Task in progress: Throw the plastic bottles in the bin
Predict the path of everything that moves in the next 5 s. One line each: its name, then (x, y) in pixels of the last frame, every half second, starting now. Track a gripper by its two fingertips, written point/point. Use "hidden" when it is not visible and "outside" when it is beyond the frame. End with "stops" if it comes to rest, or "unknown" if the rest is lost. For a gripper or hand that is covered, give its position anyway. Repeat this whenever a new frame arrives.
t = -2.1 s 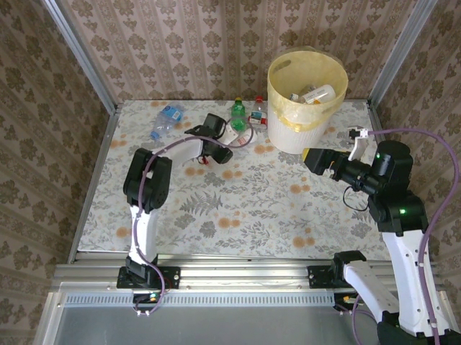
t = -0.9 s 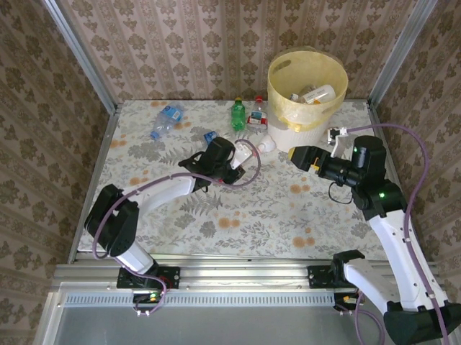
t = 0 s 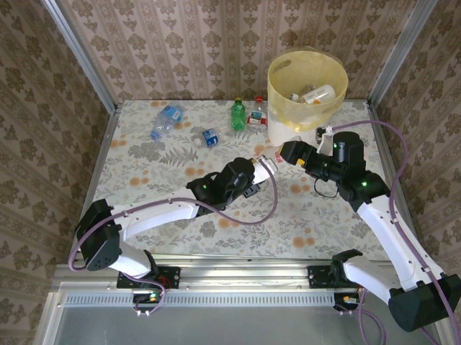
large bottle with white and red label: (277, 156) (282, 159) (282, 157) (282, 152) (301, 133) (332, 104) (357, 81) (362, 80) (359, 78) (341, 77) (314, 85)
robot's left gripper: (257, 164)/(261, 171) (261, 167)/(265, 174) (259, 164)/(267, 178) (250, 156)/(268, 180) (233, 154)/(255, 175) (223, 155)/(246, 173) (220, 153)/(244, 169) (219, 151)/(243, 167) (218, 151)/(242, 166) stops
robot's right gripper: (281, 149)/(296, 158) (285, 147)/(299, 156) (287, 147)/(297, 154) (288, 143)/(298, 148) (298, 124)/(311, 124) (331, 96)/(349, 93) (365, 88)/(388, 85) (368, 86)/(392, 83) (365, 85)/(389, 82) (351, 68)/(374, 67) (324, 72)/(358, 72)

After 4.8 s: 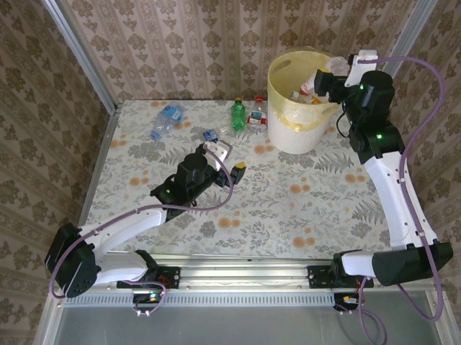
large bottle with white and red label: (323, 78) (302, 95) (290, 93) stops
clear bottle with dark blue label: (214, 137) (214, 137) (214, 137) (214, 137) (214, 137) (214, 137) (214, 137) (214, 138) (213, 141) (215, 142) (229, 134)
robot's left gripper: (217, 147)/(241, 162) (216, 150)/(240, 165) (214, 150)/(238, 163) (206, 137)/(230, 147) (206, 135)/(225, 146) (198, 132)/(217, 144) (200, 136)/(218, 147) (205, 142)/(216, 149) (203, 149)/(213, 156) (204, 146)/(215, 152) (220, 139)/(230, 145)
robot's right gripper: (325, 69)/(358, 70) (326, 73)/(361, 72) (322, 82)/(356, 78) (318, 92)/(351, 87) (318, 99)/(351, 93) (317, 107)/(349, 100) (316, 110)/(347, 103) (314, 113)/(345, 105) (313, 115)/(344, 107) (310, 119)/(339, 112) (305, 121)/(332, 114)

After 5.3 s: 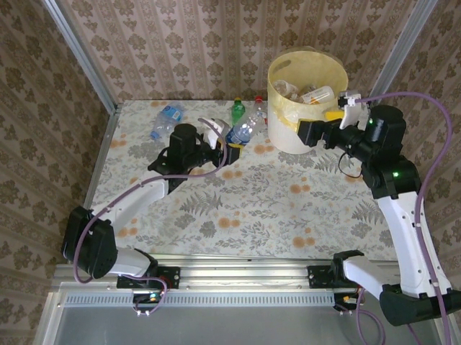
clear bottle with dark blue label: (243, 131) (261, 139) (262, 140) (264, 141) (266, 141) (268, 141) (270, 141) (272, 140) (279, 136) (290, 127) (301, 116)
robot's left gripper: (232, 139)/(241, 147) (250, 145)/(259, 155) (256, 147)/(264, 158) (256, 148)/(264, 158) (258, 145)/(265, 156) (259, 145)/(266, 156) (263, 147)/(270, 157) (262, 145)/(272, 161) (253, 139)/(269, 161) (234, 135)/(253, 154) (226, 135)/(247, 152)
robot's right gripper: (300, 121)/(325, 114) (289, 125)/(310, 118) (276, 132)/(293, 124) (272, 135)/(289, 126) (271, 140)/(287, 130) (270, 140)/(284, 131) (270, 139)/(282, 131) (272, 138)/(282, 131) (277, 134)/(288, 128) (287, 126)/(300, 119) (293, 117)/(309, 110)

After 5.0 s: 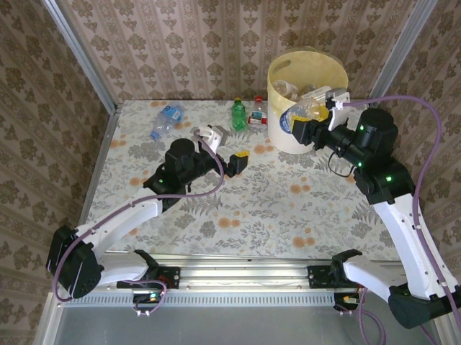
clear bottle with dark blue label: (301, 116) (318, 94) (340, 76) (349, 68) (337, 68) (308, 78) (292, 91) stops
robot's left gripper: (226, 135)/(247, 152) (223, 138)/(244, 153) (219, 137)/(241, 151) (218, 137)/(241, 151) (216, 137)/(239, 151) (221, 140)/(243, 152) (222, 139)/(244, 152) (216, 140)/(239, 150) (210, 135)/(234, 141) (211, 128)/(234, 130) (216, 121)/(238, 121)
robot's right gripper: (294, 117)/(309, 110) (309, 97)/(329, 89) (331, 81)/(355, 73) (339, 76)/(366, 68) (330, 65)/(355, 58) (302, 60)/(332, 59) (308, 58)/(341, 55) (303, 66)/(333, 61) (302, 75)/(331, 67) (302, 85)/(331, 77) (302, 96)/(330, 87)

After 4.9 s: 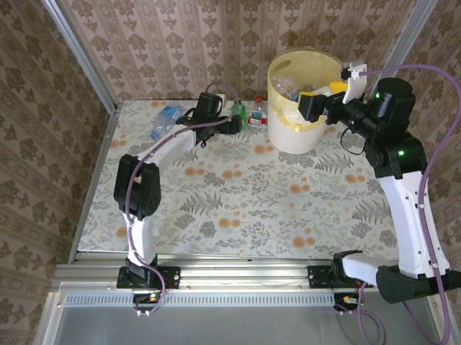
green bottle with yellow cap: (238, 115) (238, 115) (238, 115) (238, 115) (237, 114) (228, 117) (226, 113) (240, 113) (259, 125) (271, 132) (276, 131)
robot's left gripper: (215, 122)/(237, 123) (221, 121)/(241, 119) (225, 119)/(244, 117) (227, 123)/(245, 121) (227, 124)/(242, 121) (222, 127)/(232, 125) (218, 126)/(227, 126) (231, 120)/(242, 125) (242, 130)/(253, 140) (258, 138)/(268, 151) (259, 137)/(269, 150)
robot's right gripper: (302, 94)/(330, 85) (301, 102)/(328, 94) (301, 107)/(328, 99) (300, 110)/(327, 103) (299, 114)/(325, 107) (299, 114)/(325, 107) (298, 113)/(324, 107) (297, 113)/(322, 109) (294, 114)/(316, 111) (287, 116)/(306, 114) (276, 123)/(290, 121)

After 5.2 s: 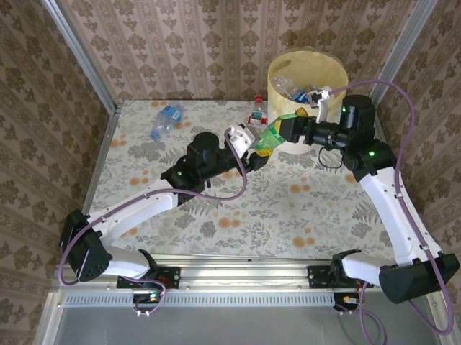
green bottle with yellow cap: (278, 131) (277, 133) (297, 116) (331, 93) (354, 71) (320, 74) (303, 71) stops
robot's left gripper: (260, 136)/(270, 150) (256, 130)/(273, 153) (251, 128)/(271, 152) (242, 129)/(264, 151) (239, 130)/(261, 150) (232, 129)/(255, 147) (223, 130)/(247, 144) (221, 129)/(245, 137) (226, 122)/(247, 124) (228, 125)/(244, 123) (237, 124)/(250, 119)
robot's right gripper: (276, 124)/(288, 123) (277, 125)/(286, 123) (297, 108)/(310, 105) (343, 83)/(365, 79) (352, 73)/(376, 70) (325, 50)/(355, 52) (330, 59)/(363, 61) (324, 71)/(357, 71) (325, 78)/(358, 77) (321, 88)/(353, 86) (321, 95)/(352, 92)

